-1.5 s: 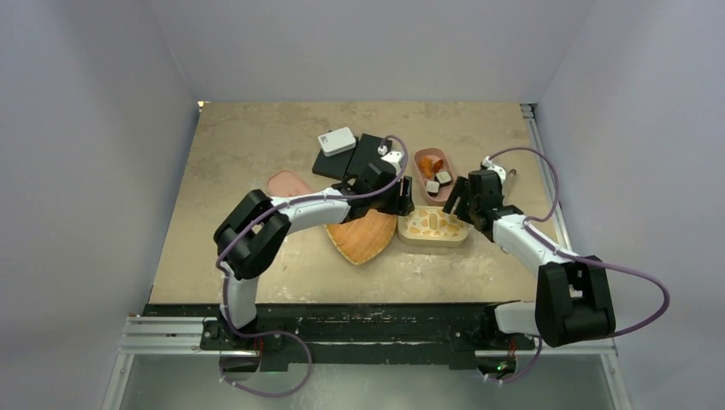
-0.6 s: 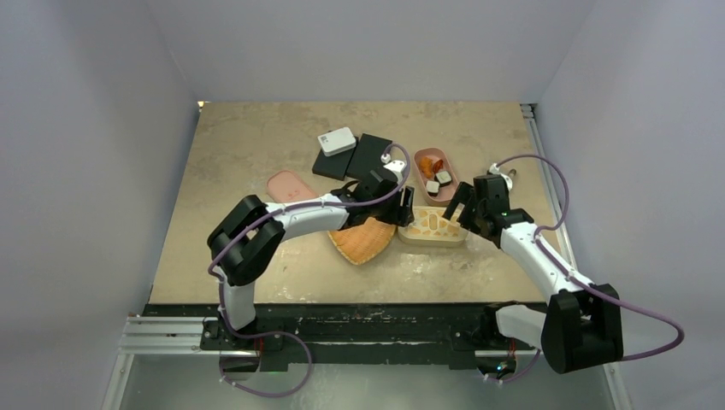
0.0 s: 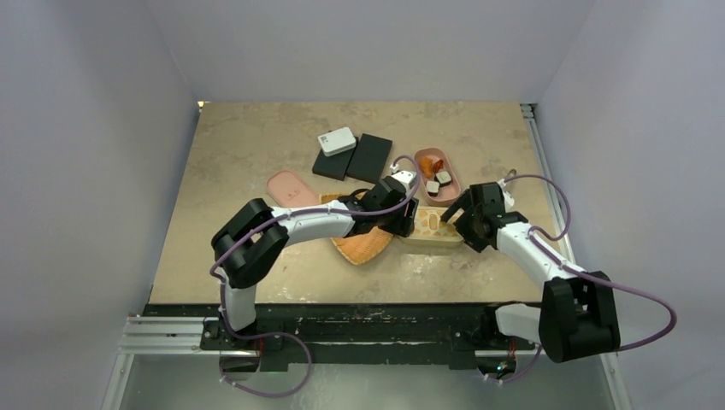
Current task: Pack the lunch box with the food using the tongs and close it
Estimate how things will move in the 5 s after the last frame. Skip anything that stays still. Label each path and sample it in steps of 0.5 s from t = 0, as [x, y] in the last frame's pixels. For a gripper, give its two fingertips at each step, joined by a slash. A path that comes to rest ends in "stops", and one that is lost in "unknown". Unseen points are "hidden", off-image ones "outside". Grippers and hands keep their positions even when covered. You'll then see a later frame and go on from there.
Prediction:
robot's left gripper: [396, 221]/[412, 228] [396, 220]/[412, 228] [396, 220]/[412, 228] [396, 220]/[411, 228] [392, 216]/[411, 224] [327, 163]/[350, 163] [280, 199]/[292, 194] [279, 206]/[287, 202] [280, 204]/[285, 201] [277, 204]/[278, 203] [273, 193]/[274, 192]
robot's right gripper: [444, 220]/[465, 240] [456, 225]/[475, 245] [457, 227]/[475, 246] [455, 227]/[465, 239] [458, 225]/[477, 243] [457, 186]/[482, 199] [449, 183]/[475, 191] [447, 186]/[473, 193] [447, 188]/[473, 195] [447, 188]/[473, 195] [437, 187]/[461, 192]

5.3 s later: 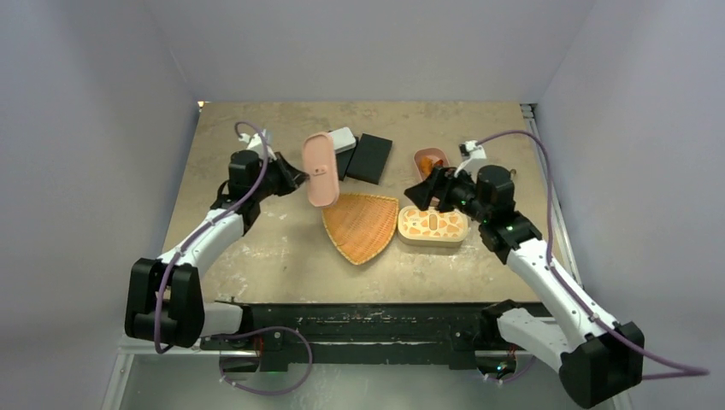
pink patterned lid: [321, 170] [336, 161] [336, 165] [338, 164] [350, 162] [387, 156] [412, 160] [436, 165] [436, 171] stops
robot's left gripper: [305, 175]/[306, 174] [326, 168]/[327, 168] [327, 173]/[328, 172] [328, 173]/[328, 173] [317, 173]/[331, 169] [278, 154]/[305, 150] [277, 156]/[304, 153] [277, 156]/[304, 153] [278, 156]/[305, 153] [291, 159]/[314, 158] [377, 173]/[396, 173]
robot's right gripper: [406, 190]/[427, 189] [356, 190]/[373, 187] [336, 181]/[351, 180] [337, 179]/[345, 178] [354, 176]/[356, 176] [416, 178]/[418, 177] [434, 171]/[435, 171] [437, 172]/[438, 171] [423, 182]/[440, 169] [415, 174]/[439, 163] [449, 155]/[472, 157]

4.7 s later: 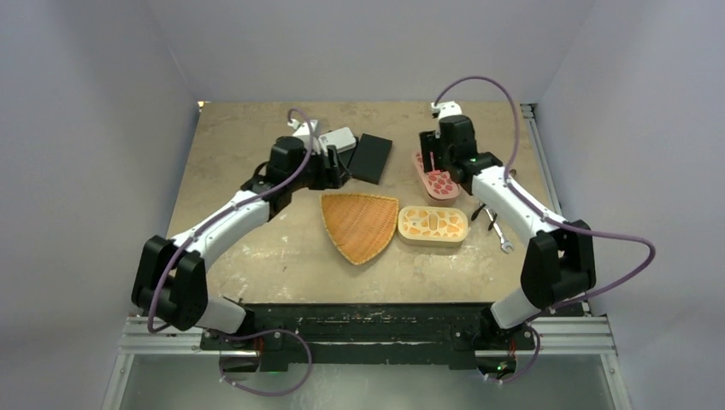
pink patterned lid: [436, 174] [436, 174] [436, 173] [435, 173] [426, 173] [407, 174] [408, 174] [410, 173] stops
pink lunch box with food: [436, 176] [437, 176] [438, 176] [435, 176] [427, 177] [410, 177] stops
robot's left gripper: [330, 174]/[351, 174] [404, 176]/[421, 176] [417, 174]/[430, 174] [413, 181]/[421, 181] [401, 181]/[408, 180] [385, 156]/[395, 155] [385, 168]/[394, 168] [393, 167]/[398, 167] [399, 164]/[402, 165] stops
robot's right gripper: [429, 159]/[453, 154] [458, 157]/[475, 160] [455, 170]/[465, 172] [450, 172]/[455, 173] [440, 174]/[446, 175] [422, 178]/[428, 179] [425, 164]/[436, 165] [426, 170]/[437, 171] [425, 177]/[435, 179] [423, 179]/[431, 181] [422, 180]/[429, 182]

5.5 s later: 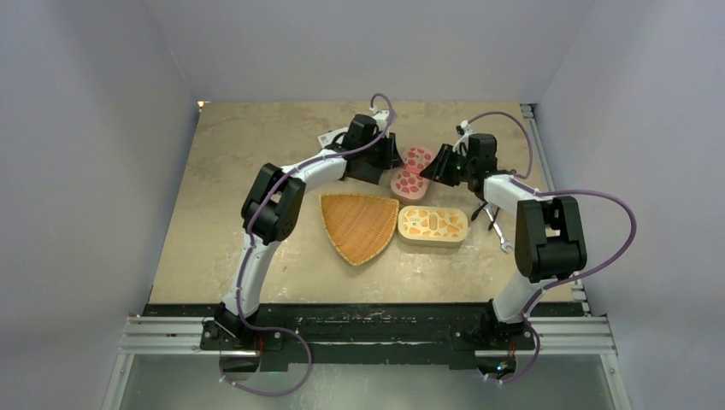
robot's right gripper: [421, 174]/[427, 176] [423, 172]/[431, 174] [425, 170]/[433, 173] [431, 172]/[441, 176] stops

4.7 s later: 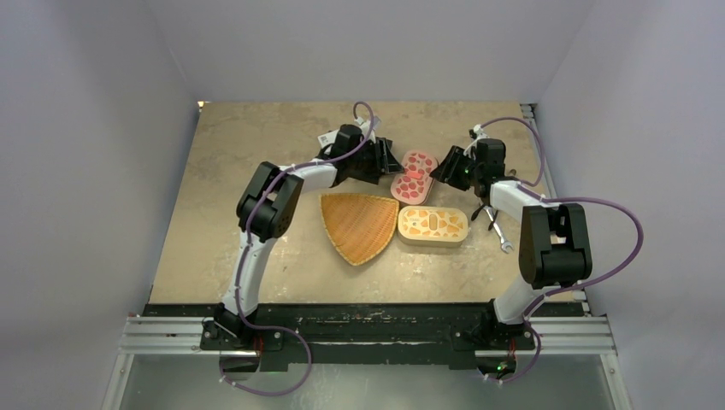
robot's left gripper: [395, 171]/[403, 170] [393, 171]/[404, 170] [386, 180]/[396, 179] [388, 184]/[395, 183] [391, 187]/[395, 187] stops

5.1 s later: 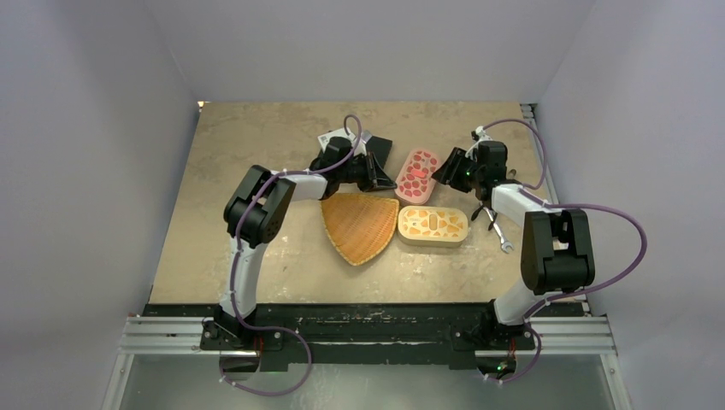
pink patterned lid: [418, 176] [417, 176] [417, 177] [417, 173] [418, 175] [419, 177] [417, 174] [414, 164] [417, 157] [421, 158] [426, 161]
robot's left gripper: [394, 185]/[395, 185] [388, 184]/[394, 182] [393, 182]/[401, 181] [398, 182]/[400, 182] [398, 186]/[400, 185] [403, 182]/[404, 181] [400, 177]/[401, 176] [396, 172]/[397, 170] [399, 168]/[399, 166] [399, 165]/[400, 164] [397, 173]/[407, 169]
robot's right gripper: [434, 175]/[445, 179] [433, 174]/[444, 179] [432, 174]/[444, 178] [433, 174]/[444, 178] [433, 174]/[444, 178] [432, 175]/[444, 179] [432, 173]/[444, 178] [425, 173]/[437, 179] [420, 166]/[428, 173] [427, 164]/[427, 165] [435, 168]/[435, 168]

